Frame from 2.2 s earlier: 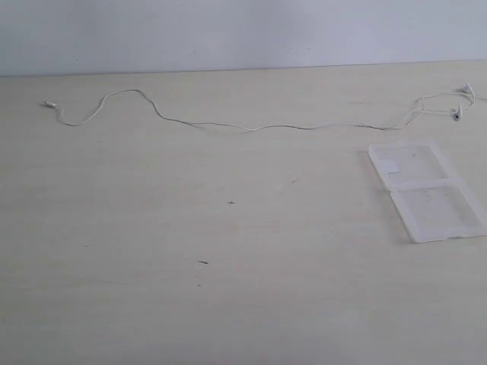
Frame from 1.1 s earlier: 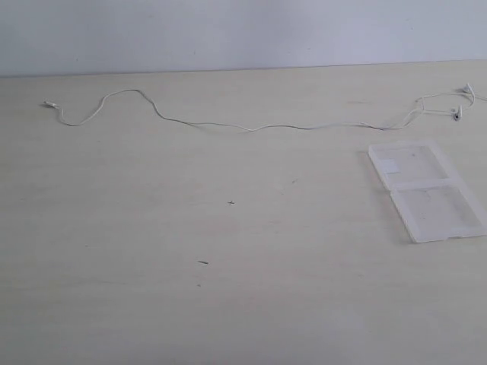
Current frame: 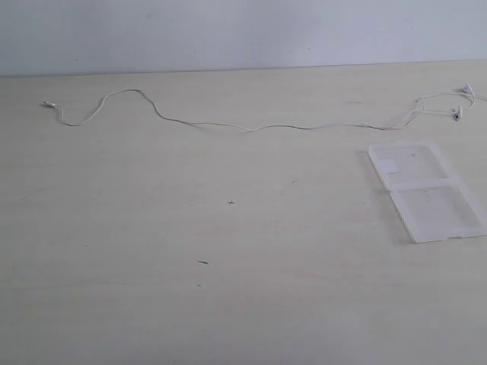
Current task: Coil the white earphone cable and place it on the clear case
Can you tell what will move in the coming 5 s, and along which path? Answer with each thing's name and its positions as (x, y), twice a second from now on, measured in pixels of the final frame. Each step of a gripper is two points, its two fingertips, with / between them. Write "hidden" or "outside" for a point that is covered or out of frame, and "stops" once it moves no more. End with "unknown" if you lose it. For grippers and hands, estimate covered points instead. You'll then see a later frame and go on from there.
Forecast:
white earphone cable: (265, 126) (265, 126) (265, 126) (265, 126) (265, 126) (265, 126) (265, 126) (265, 126) (265, 126) (266, 124) (273, 113)
robot's left gripper: outside outside (162, 0)/(162, 1) (184, 53)/(184, 53) (221, 76)/(225, 91) (225, 99)/(225, 124) (231, 105)/(231, 130) (236, 104)/(237, 129) (242, 114)/(243, 138) (246, 112)/(248, 135) (238, 119)/(238, 129)

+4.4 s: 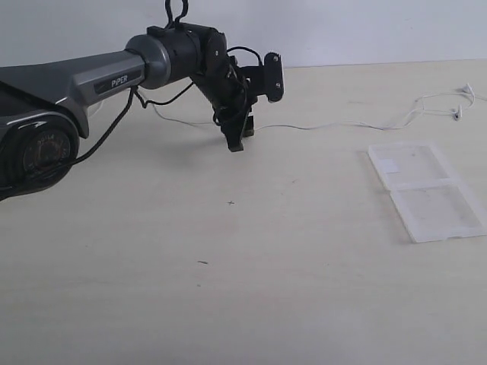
white earphone cable: (265, 126) (272, 115) (278, 102) (278, 80) (275, 76) (259, 76) (222, 99) (192, 124) (222, 114) (216, 118) (215, 137)
robot's left gripper: (246, 111)/(248, 136) (237, 118)/(238, 130) (243, 68)/(244, 69) outside outside outside outside outside outside outside outside

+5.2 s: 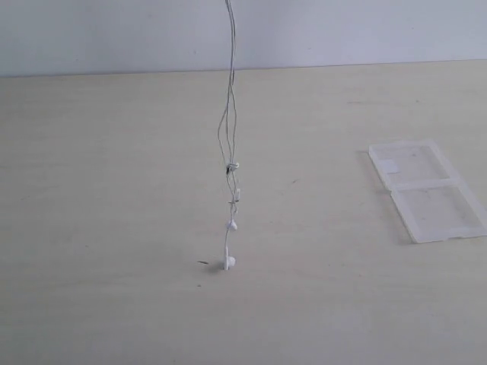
white earphone cable: (231, 137) (221, 135) (218, 133) (222, 129) (215, 128) (222, 137) (221, 128) (218, 129) (234, 127) (269, 122) (326, 114)
robot's right gripper: outside outside (247, 71)/(266, 51) (163, 76)/(202, 41) (155, 75)/(196, 41) (164, 52)/(210, 32) (171, 82)/(209, 61) (175, 81)/(207, 64) (189, 79)/(189, 78) (260, 41)/(261, 40) (315, 34)/(316, 33)

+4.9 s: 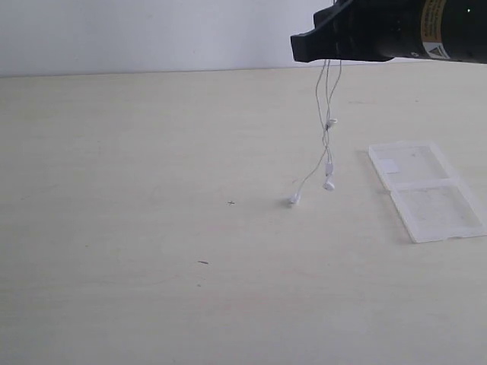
white earphone cable: (326, 114) (322, 111) (317, 109) (310, 105) (290, 100) (271, 95) (256, 93) (263, 103) (263, 92) (263, 87) (262, 86)
robot's left gripper: outside outside (190, 40)/(191, 40) (205, 111)/(235, 120) (238, 71)/(260, 77) (197, 28)/(207, 29) (177, 29)/(187, 34) (209, 51)/(216, 72) (211, 61)/(218, 85) (212, 59)/(219, 82) (214, 71)/(219, 97)
robot's right gripper: (314, 26)/(314, 26) (301, 59)/(301, 59) (335, 47)/(336, 47) (335, 47)/(336, 47) (330, 45)/(330, 45) (289, 14)/(290, 14) (258, 16)/(259, 16) (253, 14)/(253, 14) (257, 4)/(257, 4) (261, 5)/(261, 4) (262, 5)/(262, 4)

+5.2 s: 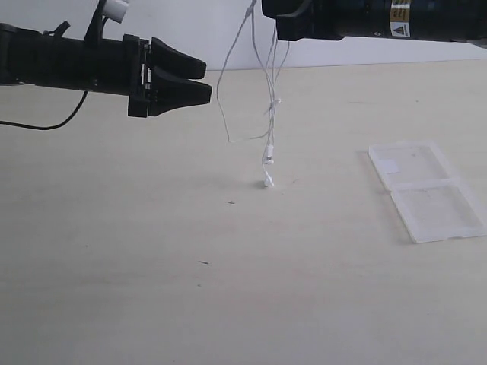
robot's left gripper: (209, 70)/(214, 96) (241, 85)/(245, 114) (276, 95)/(284, 126) (277, 90)/(293, 116) (277, 87)/(293, 113) (282, 97)/(288, 107) (285, 105)/(286, 108) (287, 108)/(288, 111) (287, 110)/(288, 113) (287, 111)/(288, 114) (286, 115)/(287, 118)
robot's right gripper: (262, 5)/(263, 5) (262, 4)/(263, 4) outside outside outside outside outside outside outside outside outside

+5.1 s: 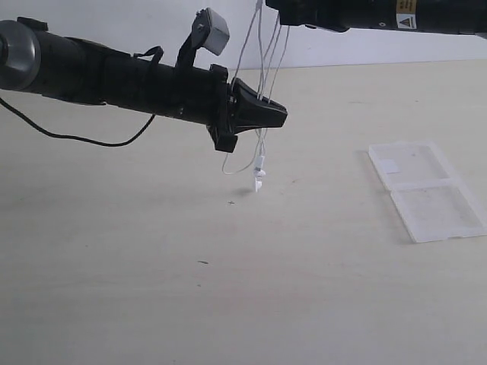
white earphone cable: (257, 91) (260, 93) (237, 84) (237, 79) (236, 74) (235, 71) (228, 78) (220, 84) (219, 91) (242, 95) (288, 102)
robot's left gripper: (286, 116)/(287, 119) (291, 105)/(291, 107) (260, 81)/(261, 82) (252, 48)/(253, 49) (254, 42)/(254, 43) (255, 47)/(256, 47) (249, 58)/(250, 59) (239, 63)/(241, 63) (239, 64)/(240, 64) (263, 71)/(264, 71) (321, 77)/(323, 77)
robot's right gripper: outside (297, 3)/(297, 3) (304, 6)/(305, 6) (295, 16)/(296, 15) (280, 65)/(281, 65) (262, 78)/(280, 70) (268, 64)/(300, 50) (271, 41)/(306, 26) (324, 13)/outside outside outside

